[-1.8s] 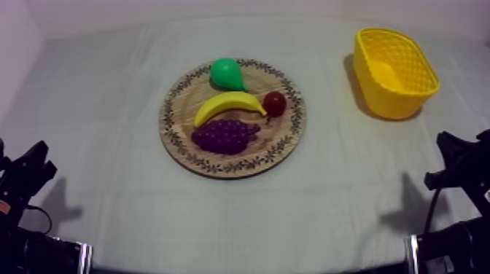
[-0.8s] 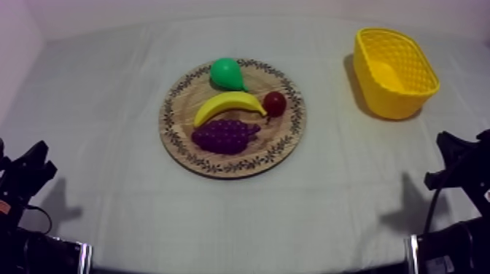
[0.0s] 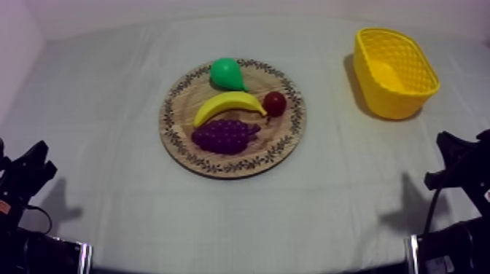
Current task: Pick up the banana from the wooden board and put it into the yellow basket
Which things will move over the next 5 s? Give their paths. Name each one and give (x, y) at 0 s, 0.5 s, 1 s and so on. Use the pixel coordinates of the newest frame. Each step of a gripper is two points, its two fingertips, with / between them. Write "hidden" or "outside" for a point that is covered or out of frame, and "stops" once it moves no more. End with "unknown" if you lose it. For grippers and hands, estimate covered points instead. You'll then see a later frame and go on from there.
robot's right gripper: (441, 136)/(441, 136) (441, 136)/(441, 136) (441, 136)/(441, 136) (455, 103)/(455, 102) (465, 33)/(465, 33) outside outside outside outside (246, 4)/(247, 3) (242, 9)/(242, 8)

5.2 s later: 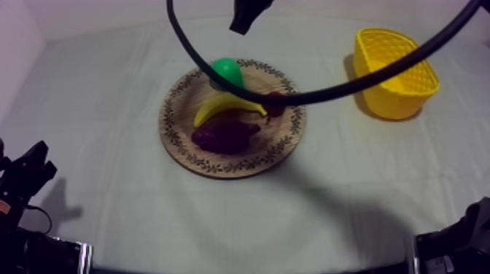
yellow toy banana: (228, 104) (228, 104) (228, 104) (228, 104) (228, 104) (222, 105) (233, 63) (304, 1) (372, 1) (417, 10) (419, 30)
robot's right gripper: (241, 10)/(242, 6) (237, 39)/outside (228, 56)/(234, 21) (221, 92)/(225, 60) (224, 109)/(228, 80) (223, 112)/(225, 96) (227, 75)/(230, 60) outside outside (405, 3)/(420, 1) (409, 35)/(422, 34)

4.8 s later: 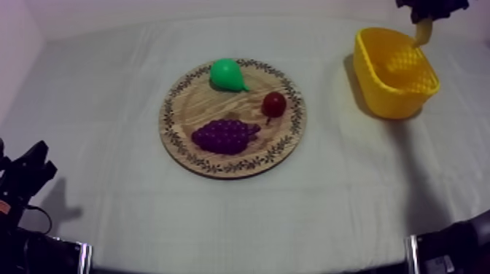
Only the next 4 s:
yellow toy banana: (423, 23) (412, 40) (400, 57) (390, 71) stops
robot's right gripper: (411, 19)/(425, 18) (400, 54)/(414, 53) (396, 51)/(422, 49) (427, 22)/(433, 22) (444, 38)/(447, 38) (439, 115)/(440, 115) (437, 143)/(437, 143) stops

